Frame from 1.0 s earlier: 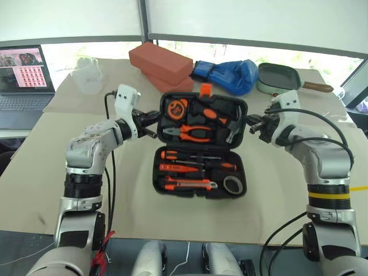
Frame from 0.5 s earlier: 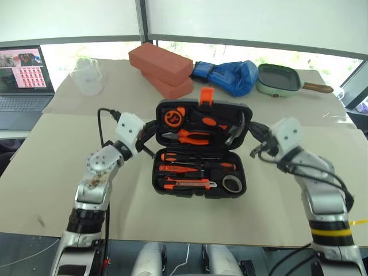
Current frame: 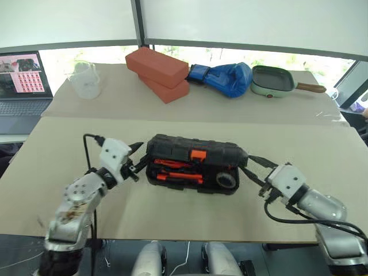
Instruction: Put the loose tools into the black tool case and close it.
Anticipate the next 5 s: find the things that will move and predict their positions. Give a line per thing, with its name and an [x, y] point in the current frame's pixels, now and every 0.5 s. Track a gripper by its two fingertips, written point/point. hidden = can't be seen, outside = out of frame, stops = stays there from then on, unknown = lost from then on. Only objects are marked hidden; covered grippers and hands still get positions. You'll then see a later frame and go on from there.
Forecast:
left gripper: [144, 143]/[151, 157] [119, 160]/[128, 171] [153, 136]/[153, 138] [172, 138]/[172, 140] [179, 148]/[179, 150] [193, 166]/[193, 168] [194, 166]/[193, 168] [194, 166]/[193, 168] [198, 165]/[197, 168] [200, 166]/[200, 168] [201, 167]/[200, 169]
right gripper: [248, 156]/[239, 166] [247, 206]/[243, 221] [231, 207]/[230, 208] [227, 193]/[226, 195] [229, 179]/[229, 181] [210, 187]/[210, 189] [212, 197]/[211, 198] [206, 198]/[206, 200] [208, 192]/[205, 195] [213, 190]/[207, 196] [216, 192]/[206, 198]

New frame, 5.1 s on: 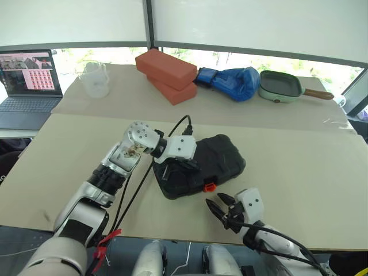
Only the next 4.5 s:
right gripper: [217, 193]/[205, 199] [219, 187]/[200, 197] [213, 187]/[203, 191] [216, 187]/[205, 193] [214, 182]/[197, 193] [213, 184]/[203, 192] [208, 190]/[205, 193] [206, 191]/[205, 192] [208, 188]/[207, 189] [210, 179]/[206, 183]

